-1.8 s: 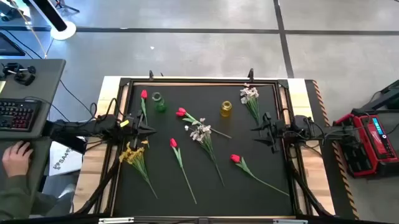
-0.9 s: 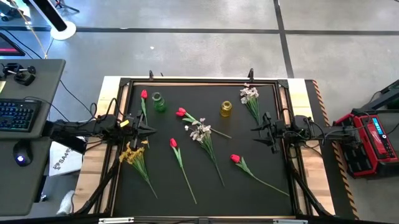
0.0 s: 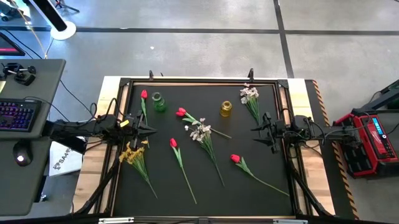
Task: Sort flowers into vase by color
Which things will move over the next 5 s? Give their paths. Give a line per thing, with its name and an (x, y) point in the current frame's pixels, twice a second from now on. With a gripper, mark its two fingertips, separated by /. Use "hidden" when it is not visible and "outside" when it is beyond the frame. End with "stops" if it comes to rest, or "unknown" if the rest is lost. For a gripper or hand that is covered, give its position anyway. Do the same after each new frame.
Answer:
red tulip with curved stem: (255, 175) (255, 175) (255, 175) (255, 175) (255, 175) (255, 175) (255, 175) (251, 172) (244, 168) (242, 139) (241, 105)
right gripper: (251, 130)/(253, 140) (251, 130)/(253, 140) (251, 130)/(253, 140) (250, 128)/(252, 137) (249, 127)/(251, 133) (248, 142)/(250, 151) (252, 162)/(251, 172) (250, 170)/(247, 177) (247, 169)/(245, 172) (241, 140)/(240, 142) (234, 103)/(233, 105)

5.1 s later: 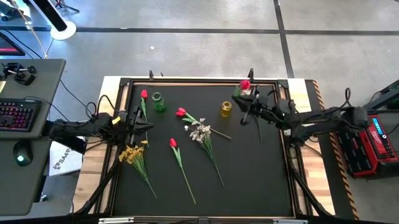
red tulip with curved stem: (241, 98) (239, 94) (238, 89) (237, 89) (234, 86) (228, 83) stops
left gripper: (154, 126)/(154, 124) (154, 125)/(154, 124) (153, 125)/(153, 123) (153, 125)/(153, 123) (153, 125)/(153, 123) (153, 125)/(153, 123) (153, 125)/(153, 123) (166, 124)/(166, 123) (186, 144)/(184, 141) (177, 155)/(178, 149) (158, 165)/(165, 158)
right gripper: (233, 96)/(232, 98) (233, 93)/(232, 95) (233, 90)/(231, 91) (232, 90)/(231, 92) (232, 90)/(228, 95) (238, 90)/(231, 100) (233, 129)/(229, 139) (227, 139)/(224, 149) (224, 136)/(222, 145) (223, 134)/(221, 144) (221, 134)/(220, 143)

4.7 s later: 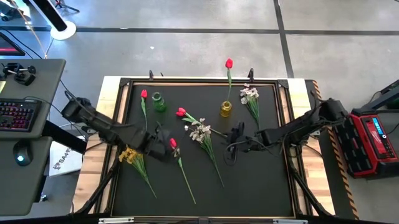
yellow flower bunch: (137, 165) (137, 165) (138, 165) (140, 164) (153, 161) (162, 137) (157, 96) (155, 78) (143, 77) (146, 80) (150, 87)
left gripper: (171, 159)/(174, 152) (150, 169)/(158, 162) (138, 175)/(148, 170) (141, 174)/(145, 172) (149, 172)/(152, 171) (159, 151)/(161, 149) (158, 113)/(155, 110) (157, 93)/(154, 90) (152, 91)/(148, 88) (154, 94)/(151, 91) (155, 99)/(151, 94)
right gripper: (222, 134)/(220, 143) (221, 134)/(219, 144) (221, 135)/(219, 144) (221, 135)/(219, 144) (225, 137)/(223, 147) (229, 140)/(227, 151) (228, 141)/(226, 152) (225, 140)/(224, 150) (224, 139)/(222, 149) (222, 135)/(220, 144) (222, 136)/(220, 144)

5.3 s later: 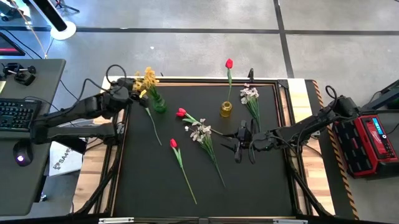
red tulip with open petal: (199, 123) (199, 123) (199, 123) (199, 123) (199, 123) (199, 123) (209, 123) (217, 132) (224, 141) (230, 147) (229, 142)
left gripper: (150, 103)/(144, 86) (143, 99)/(136, 70) (175, 124)/(163, 101) (183, 152)/(185, 134) (176, 158)/(182, 143) (174, 160)/(181, 146) (175, 161)/(181, 147) (174, 162)/(182, 149) (174, 163)/(182, 151) stops
right gripper: (222, 136)/(220, 144) (222, 136)/(220, 144) (232, 134)/(229, 142) (230, 134)/(227, 142) (224, 131)/(222, 141) (218, 130)/(215, 139) (226, 131)/(224, 133) (226, 135)/(225, 138) (227, 140)/(225, 142) stops

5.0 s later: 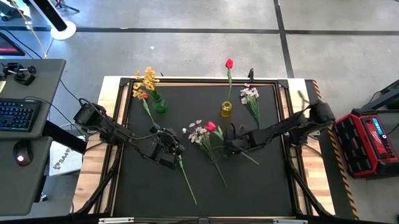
red tulip with open petal: (229, 142) (228, 121) (228, 99) (229, 82) (231, 81) (228, 81) (227, 81) (227, 84) (227, 86) stops
right gripper: (226, 140)/(224, 142) (226, 120)/(224, 122) (225, 100)/(223, 102) (226, 83)/(224, 85) (227, 81)/(226, 82) (226, 81)/(224, 82) (225, 81)/(223, 83) (225, 82)/(223, 84) (225, 84)/(223, 86) stops

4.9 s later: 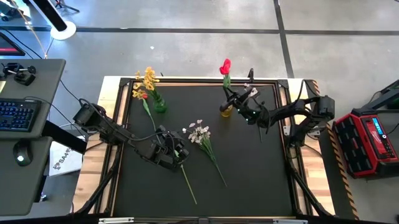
white flower bunch: (252, 107) (252, 107) (252, 107) (252, 107) (252, 107) (252, 107) (251, 107) (250, 107) (251, 95) (237, 110) (223, 132)
left gripper: (176, 165)/(186, 154) (176, 165)/(186, 154) (176, 165)/(186, 154) (176, 165)/(186, 154) (177, 165)/(187, 154) (177, 164)/(187, 154) (177, 164)/(188, 154) (177, 164)/(188, 154) (185, 164)/(190, 152) (194, 155)/(193, 143) (200, 150)/(200, 137)
right gripper: (224, 86)/(223, 88) (228, 89)/(222, 90) (229, 90)/(222, 96) (236, 93)/(228, 105) (244, 100)/(236, 112) (250, 108)/(243, 116) (255, 115)/(249, 120) (254, 114)/(251, 116) (256, 107)/(253, 109) (244, 122)/(242, 124) (230, 139)/(228, 142)

